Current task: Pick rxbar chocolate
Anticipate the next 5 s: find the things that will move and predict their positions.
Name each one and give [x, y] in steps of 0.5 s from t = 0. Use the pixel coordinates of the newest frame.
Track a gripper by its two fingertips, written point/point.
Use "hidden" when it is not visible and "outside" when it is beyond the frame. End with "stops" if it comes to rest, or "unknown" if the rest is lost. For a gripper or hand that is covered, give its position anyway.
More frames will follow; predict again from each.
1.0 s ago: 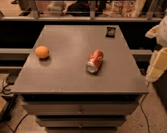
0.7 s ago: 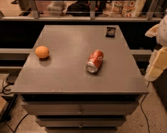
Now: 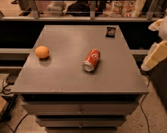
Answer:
robot gripper: [144, 68]/[149, 28] [140, 60]/[151, 26] [135, 54]/[148, 26] [129, 48]/[142, 27] [126, 47]/[139, 26] [119, 44]/[131, 24] [112, 40]/[126, 23] [109, 38]/[123, 26] [105, 37]/[120, 27] [104, 36]/[118, 27] [104, 36]/[116, 28]

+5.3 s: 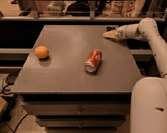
black rxbar chocolate bar: [111, 32] [110, 32] [109, 31] [109, 31] stops
robot gripper: [104, 35]/[115, 28] [105, 35]/[114, 29] [107, 34]/[112, 30] [108, 34]/[111, 30] [108, 34]/[111, 30] [108, 34]/[111, 30] [108, 34]/[111, 30] [107, 34]/[111, 30] [103, 35]/[113, 29] [102, 36]/[113, 28] [104, 34]/[110, 30]

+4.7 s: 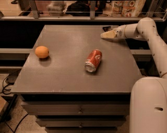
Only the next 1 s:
black rxbar chocolate bar: [108, 31] [106, 31] [100, 31]
robot gripper: [102, 36]/[113, 28] [103, 34]/[108, 29] [100, 32]/[103, 29]

